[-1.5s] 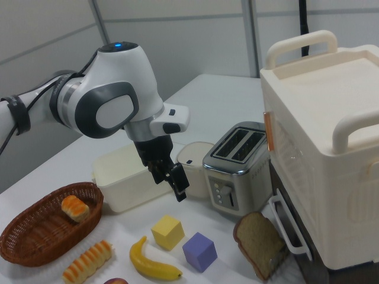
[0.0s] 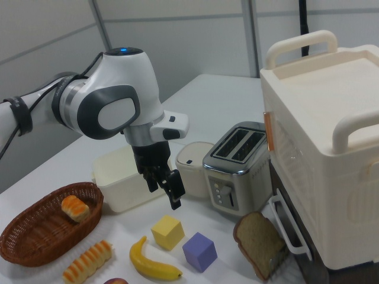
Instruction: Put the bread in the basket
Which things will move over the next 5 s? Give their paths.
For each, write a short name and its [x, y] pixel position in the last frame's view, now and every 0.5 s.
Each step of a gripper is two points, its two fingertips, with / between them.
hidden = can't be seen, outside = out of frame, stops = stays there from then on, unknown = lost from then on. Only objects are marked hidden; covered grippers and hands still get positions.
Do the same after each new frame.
long striped bread roll: [88, 262] [88, 262] [88, 262] [88, 262] [88, 262] [88, 263] [89, 261] [91, 256] [76, 241] [51, 220] [53, 226]
gripper: [176, 207]/[155, 191] [170, 215]/[148, 200] [163, 226]/[140, 212] [147, 239]/[121, 228] [115, 235]/[90, 228] [96, 249]/[75, 241] [99, 263]/[81, 256] [97, 264]/[92, 262] [89, 227]/[86, 226] [56, 214]/[53, 211] [60, 219]/[47, 211]

